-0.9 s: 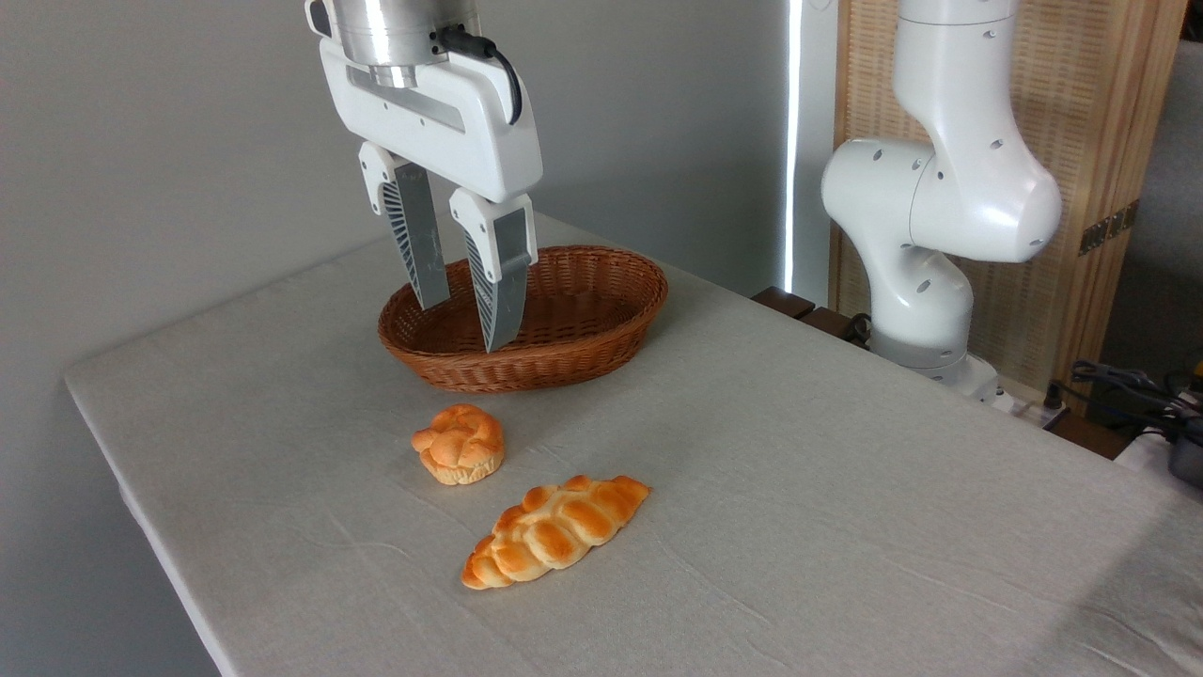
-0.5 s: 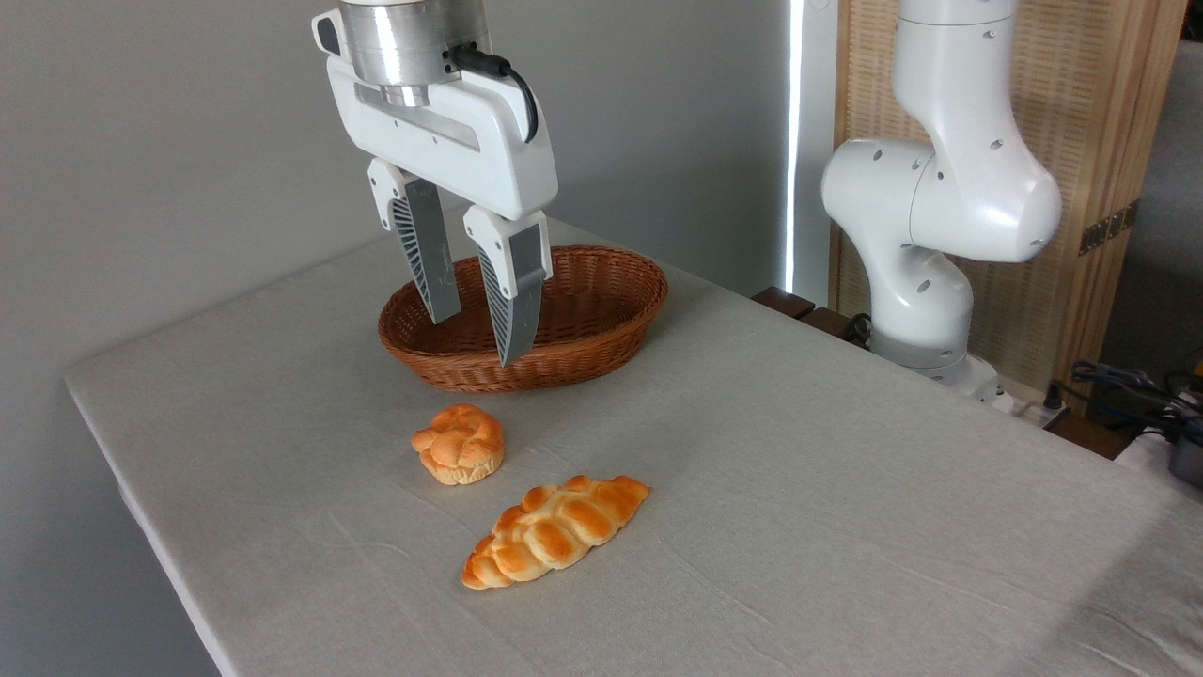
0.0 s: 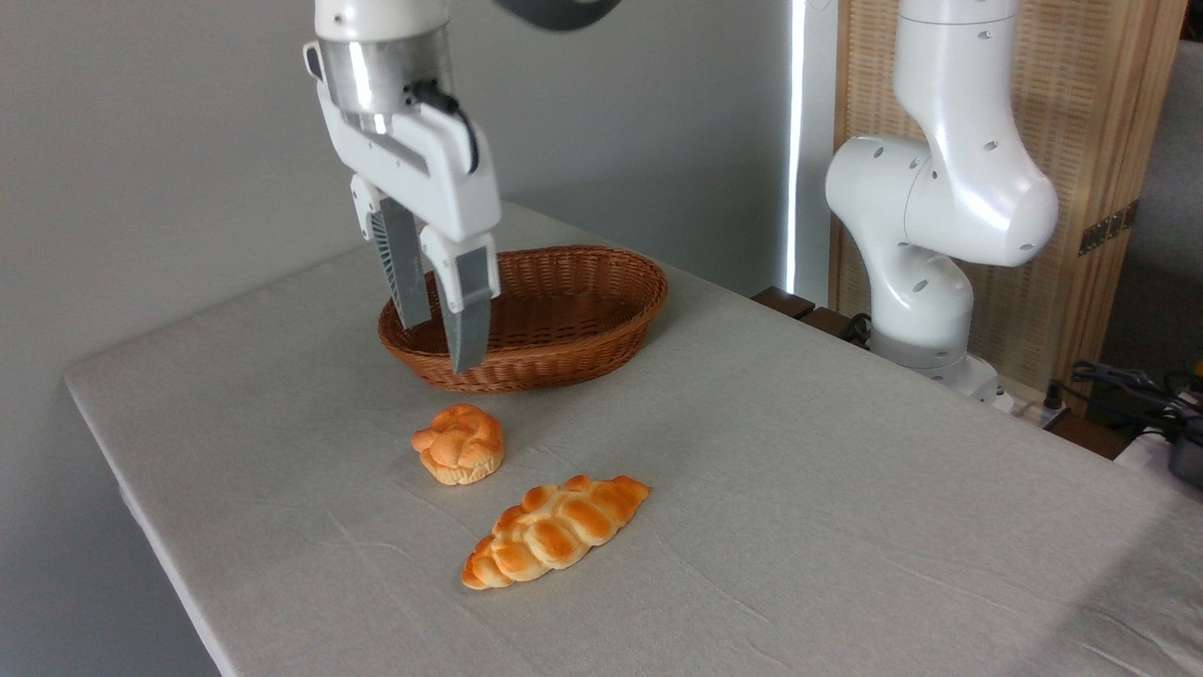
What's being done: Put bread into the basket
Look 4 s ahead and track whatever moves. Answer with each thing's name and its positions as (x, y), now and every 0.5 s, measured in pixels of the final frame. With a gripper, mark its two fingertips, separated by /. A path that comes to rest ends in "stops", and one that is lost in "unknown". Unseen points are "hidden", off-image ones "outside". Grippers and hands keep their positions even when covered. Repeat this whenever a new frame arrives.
round orange bread bun: (459, 444) (459, 444) (460, 444) (460, 420) (459, 360) (457, 300) (457, 287) (458, 305) (458, 322)
robot gripper: (415, 325)/(466, 369) (427, 384)/(464, 431) (437, 414)/(473, 456) (444, 409)/(475, 447) (445, 350)/(470, 384) (445, 291)/(465, 320) (438, 264)/(461, 295) (424, 260)/(459, 294) (411, 256)/(458, 294)

